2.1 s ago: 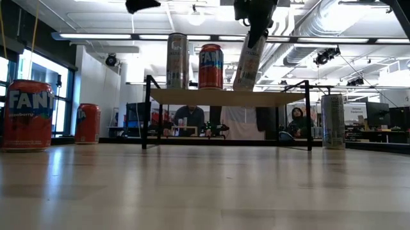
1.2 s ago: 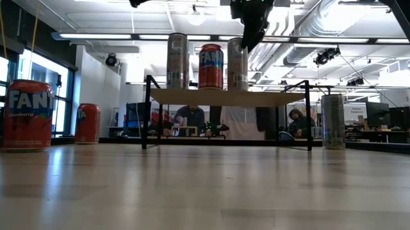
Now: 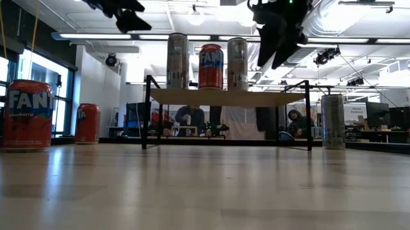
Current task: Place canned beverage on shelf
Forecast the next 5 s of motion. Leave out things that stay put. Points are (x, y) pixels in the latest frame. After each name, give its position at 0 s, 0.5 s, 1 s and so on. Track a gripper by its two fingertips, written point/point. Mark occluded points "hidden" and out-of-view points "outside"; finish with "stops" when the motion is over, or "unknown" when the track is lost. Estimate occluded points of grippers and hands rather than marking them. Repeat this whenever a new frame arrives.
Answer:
slim silver Celsius can: (238, 65) (238, 65) (238, 65) (238, 65) (238, 65) (238, 65) (238, 64) (239, 62) (241, 66) (236, 71) (232, 73)
robot's left gripper: (150, 28)/(144, 11) outside outside outside outside outside outside outside outside outside outside
robot's right gripper: (260, 66)/(272, 69) (244, 54)/(262, 58) (235, 40)/(254, 45) (231, 36)/(254, 45) (231, 41)/(254, 47) (225, 47)/(247, 54) (226, 47)/(241, 51) (231, 40)/(244, 44) (231, 47)/(244, 51) (226, 53)/(239, 57) (223, 56)/(236, 59)

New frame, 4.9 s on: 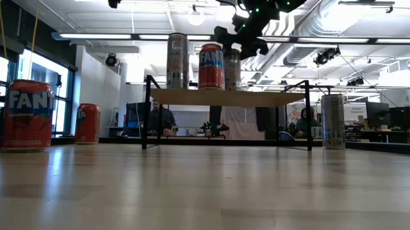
robot's right gripper: (223, 56)/(235, 59) (225, 57)/(238, 60) (226, 59)/(239, 62) (225, 59)/(239, 63) (226, 48)/(240, 53) (244, 20)/(258, 23) (300, 28)/(316, 27) (329, 66)/(351, 65) (319, 65)/(345, 65) (318, 79)/(349, 78) (318, 97)/(349, 96)

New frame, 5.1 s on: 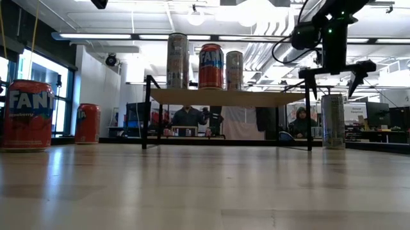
slim silver Celsius can: (333, 122) (334, 122) (334, 108) (334, 83) (323, 53) (287, 32) (256, 38) (250, 49) (245, 59) (243, 62) (242, 63)
robot's right gripper: (317, 99)/(347, 97) (320, 108)/(346, 107) (325, 108)/(344, 107) (323, 89)/(341, 88) (315, 37)/(327, 39) (281, 5)/(282, 13) (253, 28)/(252, 36) (244, 40)/(244, 48) (243, 44)/(242, 51) stops

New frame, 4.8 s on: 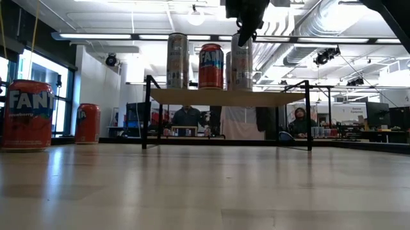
robot's left gripper: outside outside outside outside outside outside (16, 32)/(2, 9) (29, 70)/(27, 68) (35, 83)/(34, 80) (30, 92)/(29, 91) (25, 96)/(18, 98)
robot's right gripper: (241, 46)/(239, 53) (239, 47)/(238, 54) (238, 46)/(238, 54) (234, 41)/(235, 49) outside outside outside outside stops

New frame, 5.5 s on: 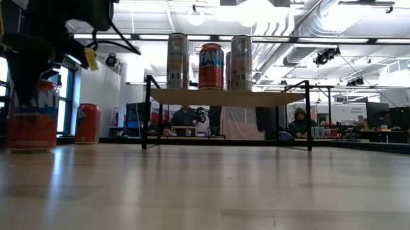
red Fanta can: (33, 116) (78, 102) (123, 88) (150, 97) (177, 106) (201, 114) (207, 116) stops
robot's left gripper: (31, 100)/(24, 101) (61, 87)/(52, 77) (118, 80)/(109, 64) (182, 100)/(182, 89) (185, 101)/(184, 99) (193, 101)/(189, 101) (199, 102)/(196, 98) (198, 60)/(195, 46) (154, 10)/outside (131, 39)/(117, 13) (136, 41)/(125, 17)
robot's right gripper: outside outside outside (396, 3)/(382, 27) (366, 21)/(359, 37) (325, 30)/(323, 42) (316, 26)/(316, 41) (302, 24)/(303, 41) outside/(235, 23) (201, 48)/(201, 64) (201, 72)/(201, 82)

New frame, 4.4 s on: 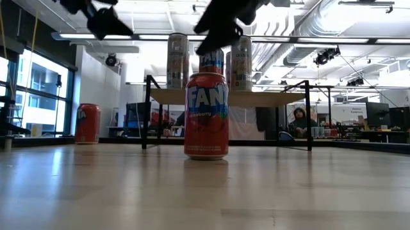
red Fanta can: (206, 116) (206, 116) (208, 116) (211, 116) (221, 103) (259, 39) (300, 13) (288, 37) (272, 66) (265, 72) (263, 76)
robot's left gripper: (132, 34)/(118, 6) (136, 41)/(125, 17) (136, 42)/(124, 18) (135, 42)/(124, 18) (133, 37)/(118, 10) (130, 28)/(113, 0) (122, 31)/outside (133, 28)/(124, 5) (139, 24)/(138, 7) (138, 27)/(139, 12) (139, 25)/(140, 10)
robot's right gripper: (198, 33)/(198, 52) (200, 71)/(201, 81) (201, 80)/(200, 90) (204, 93)/(204, 102) (212, 75)/(209, 86) outside outside/(298, 3) (286, 25)/(287, 28) (270, 54)/(270, 59) (263, 60)/(262, 67) (260, 67)/(259, 72)

